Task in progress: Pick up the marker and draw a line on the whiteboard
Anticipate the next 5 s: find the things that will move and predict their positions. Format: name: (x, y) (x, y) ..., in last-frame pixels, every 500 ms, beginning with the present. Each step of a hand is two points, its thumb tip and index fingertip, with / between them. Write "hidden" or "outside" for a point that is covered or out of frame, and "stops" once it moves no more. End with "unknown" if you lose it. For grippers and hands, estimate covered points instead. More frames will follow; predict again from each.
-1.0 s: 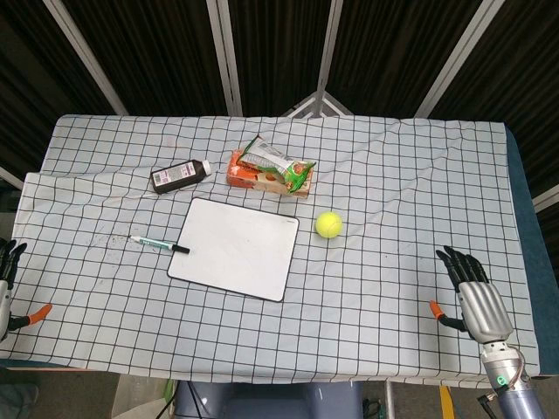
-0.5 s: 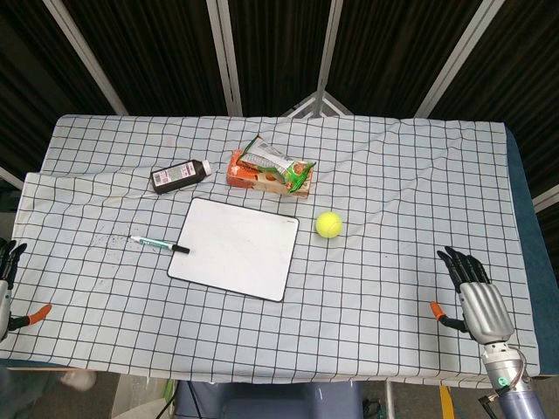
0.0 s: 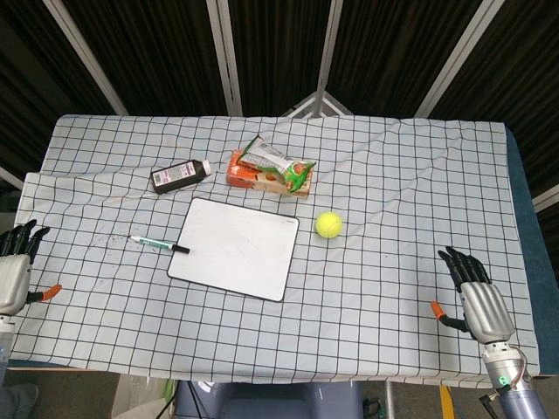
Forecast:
green and white marker with black cap: (160, 244) (160, 244) (160, 244) (164, 241) (166, 238) (193, 223) (245, 233) (254, 234) (257, 239) (251, 261) (235, 240)
left robot hand: (60, 285)/(49, 229) (112, 255)/(113, 235) (150, 245)/(154, 230) (164, 248)/(166, 237) (167, 243)/(167, 235) (200, 225)/(198, 220) (250, 236)/(247, 228) (259, 237)/(256, 230) (259, 244)/(257, 236) (252, 265)/(251, 258) (239, 244)/(236, 236)

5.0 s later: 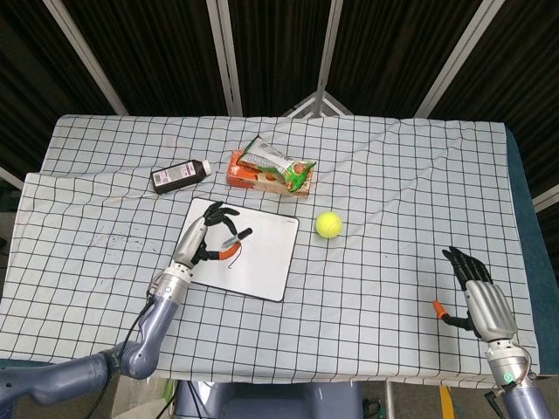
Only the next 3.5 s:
green and white marker with black cap: (235, 240) (246, 233) (254, 235) (248, 233) (217, 214) (194, 197) (171, 215) (155, 238)
left robot hand: (239, 244)/(236, 236) (250, 237)/(247, 230) (256, 239)/(254, 232) (251, 237)/(248, 230) (221, 218)/(218, 211) (198, 201)/(195, 193) (174, 219)/(173, 210) (154, 243)/(154, 229)

